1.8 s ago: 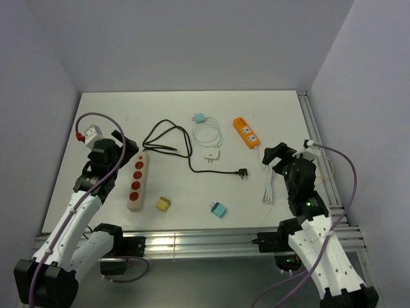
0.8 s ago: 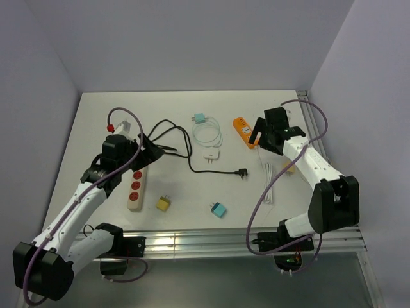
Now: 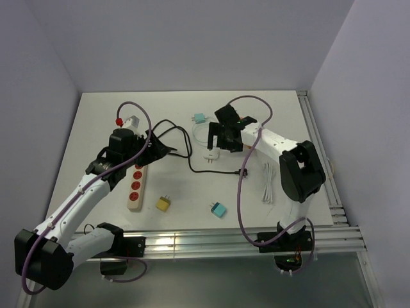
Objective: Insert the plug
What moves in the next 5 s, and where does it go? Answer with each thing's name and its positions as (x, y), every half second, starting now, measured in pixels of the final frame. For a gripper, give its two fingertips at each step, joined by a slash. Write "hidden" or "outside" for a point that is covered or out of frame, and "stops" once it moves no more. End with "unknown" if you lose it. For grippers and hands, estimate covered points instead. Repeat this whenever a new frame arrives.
white charger plug: (211, 154) (211, 154) (211, 154) (216, 163) (213, 156) (210, 149) (207, 151) (204, 151) (198, 153) (197, 157) (197, 160)
robot's left gripper: (154, 156)/(169, 150) (154, 155)/(168, 149) (154, 155)/(168, 149) (164, 155)/(175, 151) (191, 154)/(202, 153) (195, 153)/(206, 151) (200, 150)/(205, 150) (197, 149)/(199, 149) (192, 154)/(194, 155) stops
robot's right gripper: (210, 149)/(230, 151) (201, 149)/(220, 150) (204, 153)/(219, 154) (208, 162)/(223, 163) (206, 142)/(219, 149) (203, 140)/(214, 149) (199, 144)/(210, 152) (200, 145)/(215, 150) (205, 159)/(212, 154) (202, 161)/(202, 161) (200, 164)/(201, 162)

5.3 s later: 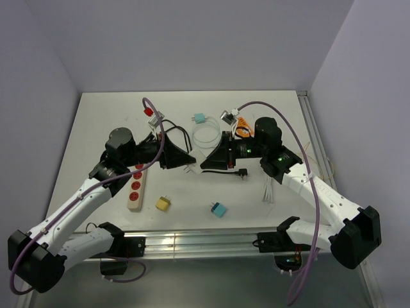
white charger plug: (196, 161) (191, 165) (188, 170) (188, 168) (189, 169) (189, 171) (201, 159) (236, 124) (246, 124) stops
robot's left gripper: (194, 158)/(195, 158) (191, 154)/(195, 157) (193, 153)/(194, 155) (190, 155)/(191, 155) (192, 155)/(192, 156) (192, 156)/(192, 157) (174, 144)/(188, 143) (148, 141)/(167, 138) (158, 148)/(177, 146) (161, 147)/(180, 146) (161, 147)/(180, 146)
robot's right gripper: (200, 166)/(201, 164) (196, 170)/(196, 169) (195, 173)/(195, 171) (195, 170)/(195, 169) (190, 172)/(190, 167) (185, 175)/(185, 172) (186, 174)/(186, 172) (230, 120)/(234, 120) (242, 125)/(245, 124) (243, 129)/(246, 128) (243, 129)/(246, 128)

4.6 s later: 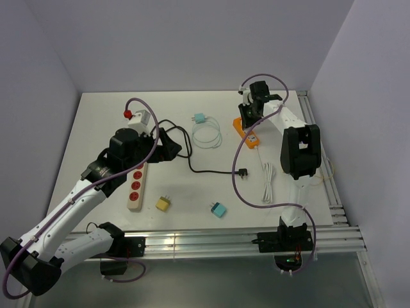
robot's left gripper: (161, 147)/(180, 146) (161, 147)/(180, 146) (161, 147)/(180, 146) (161, 147)/(180, 146) (161, 147)/(180, 146) (162, 148)/(181, 147) (161, 148)/(180, 147) (161, 149)/(179, 147) (160, 150)/(179, 149) (165, 156)/(183, 156) (171, 162)/(188, 165)
robot's right gripper: (243, 128)/(246, 127) (243, 128)/(246, 127) (242, 127)/(245, 126) (241, 127)/(244, 126) (241, 129)/(244, 128) (243, 130)/(245, 128) (241, 130)/(245, 129) (237, 128)/(251, 124) (252, 111)/(273, 115) (281, 138)/(297, 150) (280, 151)/(296, 162)

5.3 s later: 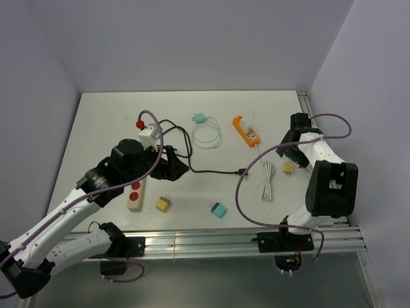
yellow charger with cable: (288, 168) (288, 168) (286, 167) (265, 148) (241, 146) (235, 148) (233, 149) (227, 151) (216, 157) (217, 162) (215, 163)
robot's left gripper: (170, 163)/(188, 167) (169, 162)/(188, 166) (171, 163)/(189, 166) (182, 154)/(196, 156) (208, 151)/(223, 157) (220, 148)/(233, 154) (224, 148)/(234, 152) (223, 152)/(225, 153) (211, 159)/(213, 161) stops
robot's right gripper: (283, 157)/(300, 167) (283, 163)/(298, 171) (283, 163)/(293, 168) (269, 136)/(277, 143) (237, 139)/(244, 146) (232, 140)/(239, 147) (229, 141)/(236, 148) (224, 146)/(235, 151) (217, 167)/(221, 162) (215, 175)/(218, 169) (215, 176)/(218, 170)

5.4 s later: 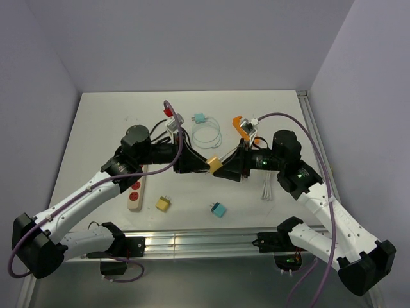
yellow charger with cable: (214, 164) (213, 167) (216, 154) hidden hidden hidden hidden hidden hidden hidden hidden
robot's left gripper: (208, 163)/(209, 165) (208, 165)/(208, 168) (196, 154)/(207, 162) (168, 146)/(185, 153) (166, 154)/(183, 161) (163, 152)/(181, 160) stops
robot's right gripper: (214, 173)/(217, 167) (212, 171)/(213, 166) (216, 157)/(220, 154) (246, 139)/(253, 138) (264, 139)/(271, 138) (256, 143)/(262, 141) (252, 137)/(258, 134) (251, 137)/(256, 134) stops

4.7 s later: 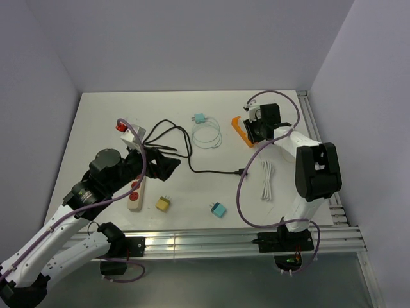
beige power strip with red sockets: (138, 181) (138, 181) (138, 181) (138, 181) (138, 181) (138, 181) (139, 181) (148, 178) (155, 177) stops
yellow cube adapter: (163, 204) (163, 204) (163, 204) (163, 204) (163, 204) (163, 204) (163, 204) (172, 206) (179, 208) stops
robot's left gripper: (161, 152)/(179, 159) (161, 152)/(180, 161) (162, 152)/(180, 160) (160, 154)/(179, 160) (146, 152)/(167, 148) (123, 177)/(139, 162) (124, 202)/(135, 184) (142, 194)/(151, 179) (154, 171)/(167, 159) (175, 188)/(194, 180) (173, 208)/(190, 199)
robot's right gripper: (249, 139)/(255, 136) (249, 139)/(255, 137) (248, 141)/(257, 137) (244, 147)/(260, 144) (225, 153)/(244, 151) (212, 162)/(227, 161) (211, 166)/(226, 162) (211, 167)/(226, 163) (215, 167)/(232, 164) (227, 162)/(247, 163) (228, 164)/(248, 165)

